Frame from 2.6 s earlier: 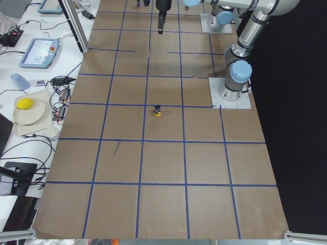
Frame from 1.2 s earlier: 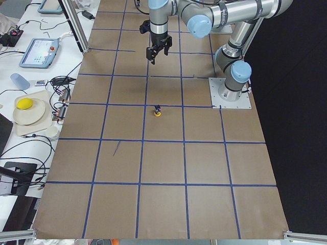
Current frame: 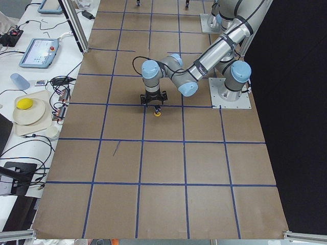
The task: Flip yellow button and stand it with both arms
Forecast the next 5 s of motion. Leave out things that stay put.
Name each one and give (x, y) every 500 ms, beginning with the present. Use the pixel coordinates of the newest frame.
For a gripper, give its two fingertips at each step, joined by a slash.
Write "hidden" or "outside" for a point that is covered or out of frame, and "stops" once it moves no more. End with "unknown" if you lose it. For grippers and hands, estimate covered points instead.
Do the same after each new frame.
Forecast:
yellow button with black body: (157, 111) (157, 111) (157, 110) (158, 105) (156, 89) (157, 64) (158, 39) (159, 13) hidden hidden hidden
robot's left gripper: (148, 106)/(162, 103) (150, 109)/(164, 106) (153, 109)/(162, 108) (155, 104)/(160, 103) (153, 83)/(158, 82) (154, 62)/(158, 59) (156, 41)/(159, 38) (158, 19)/(161, 15) outside outside outside

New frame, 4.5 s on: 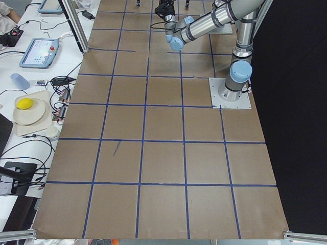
robot's left gripper: outside outside outside outside outside outside outside (159, 10)/outside (162, 24)/(170, 13) (165, 38)/(168, 28) (167, 36)/(167, 27)

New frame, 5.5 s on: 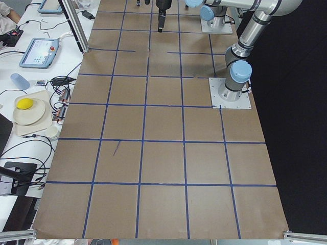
robot's left gripper: (160, 33)/(161, 22) (154, 31)/(154, 21) stops
robot's right gripper: outside outside outside (163, 0)/outside (163, 1)/outside outside outside outside outside outside outside

